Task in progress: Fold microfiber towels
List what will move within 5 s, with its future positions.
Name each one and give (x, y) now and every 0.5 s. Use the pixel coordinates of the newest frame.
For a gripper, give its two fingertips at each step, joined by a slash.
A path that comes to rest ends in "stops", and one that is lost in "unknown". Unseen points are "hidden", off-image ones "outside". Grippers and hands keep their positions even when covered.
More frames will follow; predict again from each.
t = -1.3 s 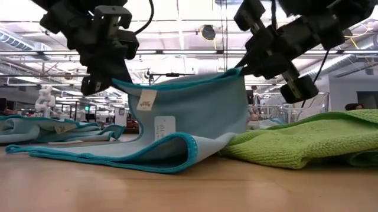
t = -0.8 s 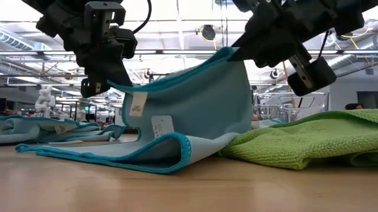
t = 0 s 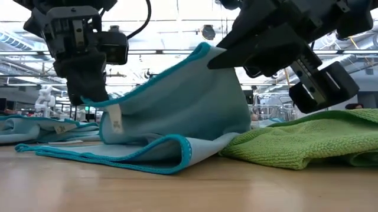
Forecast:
light blue towel with teal trim: (168, 120) (166, 124) (164, 129) (162, 133) (155, 139) (148, 145) (145, 147) (145, 147) (145, 147) (145, 147) (142, 150)
robot's left gripper: (106, 108)/(106, 108) (90, 126)/(90, 125) (78, 128)/(78, 127) (74, 133)/(72, 128) (53, 128)/(50, 117) (72, 104)/(76, 86) (102, 118)/(109, 102) (88, 106)/(92, 92) (59, 97)/(64, 78) (81, 114)/(83, 108) (80, 157)/(81, 156)
robot's right gripper: (209, 63)/(209, 64) (203, 63)/(203, 64) (194, 75)/(195, 76) (190, 70)/(204, 88) (199, 45)/(255, 101) (200, 10)/(244, 60) (194, 24)/(232, 70) (159, 60)/(168, 76) (150, 80)/(150, 80) (131, 113)/(131, 113) (144, 147)/(144, 147)

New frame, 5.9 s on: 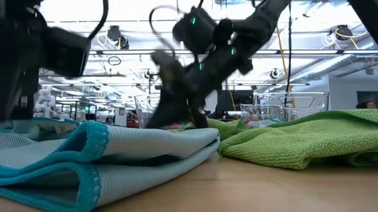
light blue towel with teal trim: (94, 163) (94, 163) (94, 163) (94, 163) (94, 163) (98, 164) (115, 166) (113, 157) (106, 145) (103, 137) (103, 138)
robot's left gripper: outside (55, 77)/(58, 58) (52, 80)/(52, 58) (30, 108)/(28, 93) (24, 76)/(14, 49) outside (13, 183)/(2, 179) (64, 90)/(60, 77) (57, 22)/outside (62, 65)/outside (105, 123)/(37, 149)
robot's right gripper: (147, 129)/(147, 129) (157, 78)/(159, 82) (165, 59)/(179, 79) (185, 88)/(209, 110) (191, 105)/(219, 135) (190, 128)/(216, 155) (211, 140)/(213, 142) (198, 120)/(199, 121) (159, 75)/(162, 78) (163, 83)/(165, 84) (162, 82)/(164, 84)

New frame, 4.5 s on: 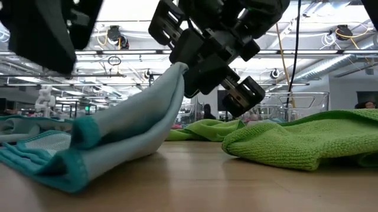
light blue towel with teal trim: (103, 137) (103, 138) (110, 141) (105, 92) (108, 92) (115, 107) (121, 122) (118, 121) (118, 121) (116, 108) (107, 85)
robot's left gripper: (62, 65)/outside (105, 123)/(37, 149) (99, 178)/(92, 182) (66, 69)/(66, 69) (30, 73)/(30, 73) (9, 130)/(9, 130) (5, 138)/(5, 138) outside outside outside outside
robot's right gripper: (163, 83)/(165, 84) (162, 82)/(164, 84) (162, 82)/(164, 84) (173, 35)/(176, 37) (167, 71)/(169, 74) (176, 77)/(197, 109) (264, 95)/(220, 112) (211, 39)/(175, 51) (184, 66)/(159, 60) (163, 77)/(161, 76) outside

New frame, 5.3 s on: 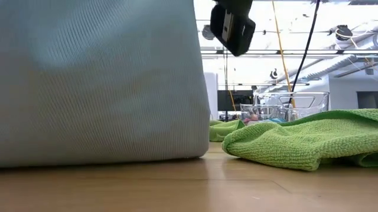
light blue towel with teal trim: (100, 79) (103, 100) (105, 126) (103, 134) (103, 138) (103, 140) (103, 140) (105, 144) (108, 146) (108, 146) (112, 144)
robot's left gripper: outside outside (29, 100)/(28, 100) (70, 108)/(69, 107) (77, 115)/(71, 111) (77, 64)/(74, 48) (100, 70)/(90, 47) (106, 135)/(100, 131) (107, 152)/(101, 153) (110, 152)/(103, 153) (113, 150)/(107, 150)
robot's right gripper: outside (167, 41)/(168, 42) (171, 81)/(171, 82) (176, 104)/(178, 106) (173, 102)/(188, 122) (189, 93)/(207, 117) (209, 49)/(238, 79) (201, 52)/(256, 103) (179, 114)/(234, 160) (163, 128)/(212, 168) (162, 134)/(189, 157)

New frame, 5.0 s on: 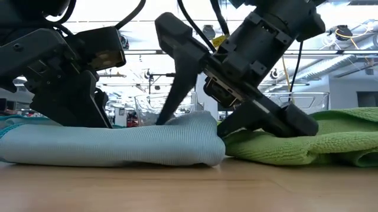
light blue towel with teal trim: (112, 144) (112, 140) (157, 103) (185, 78) (208, 61) (230, 46) (254, 46) (279, 69) (287, 85) (283, 97) (280, 105)
green microfiber towel: (309, 138) (306, 136) (300, 119) (296, 113) (297, 117) (300, 124) (301, 128) stops
robot's left gripper: (113, 150)/(107, 150) (111, 134)/(105, 132) (99, 60)/(98, 52) (99, 57)/(101, 48) (128, 59)/(132, 31) (110, 76)/(117, 43) (100, 85)/(108, 56) (96, 88)/(110, 59) (105, 90)/(120, 64) (109, 90)/(125, 64) (113, 90)/(130, 66)
robot's right gripper: (162, 134)/(189, 157) (166, 141)/(168, 143) (170, 70)/(171, 71) (202, 44)/(203, 45) (186, 28)/(186, 29) (211, 4)/(212, 5) (255, 22)/(256, 23) (285, 52)/(285, 53) (286, 68)/(286, 69) (284, 79)/(284, 80) (277, 107)/(276, 107)

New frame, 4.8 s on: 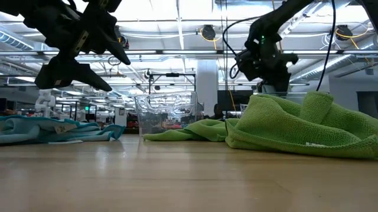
robot's left gripper: (110, 90)/(128, 65) (116, 91)/(134, 68) (117, 91)/(134, 68) (119, 87)/(136, 62) (122, 81)/(139, 55) (122, 80)/(139, 53) (100, 91)/(119, 71) (77, 90)/(75, 73) (74, 95)/(52, 100) (71, 117)/(56, 128) (68, 129)/(66, 131)
robot's right gripper: (287, 99)/(286, 99) (271, 108)/(268, 109) (261, 94)/(260, 93) (264, 92)/(268, 94) (269, 118)/(270, 118) (266, 109)/(266, 109) (261, 67)/(261, 67) (236, 34)/(236, 34) (226, 3)/(226, 3) (238, 9)/(238, 9) (246, 11)/(246, 11)

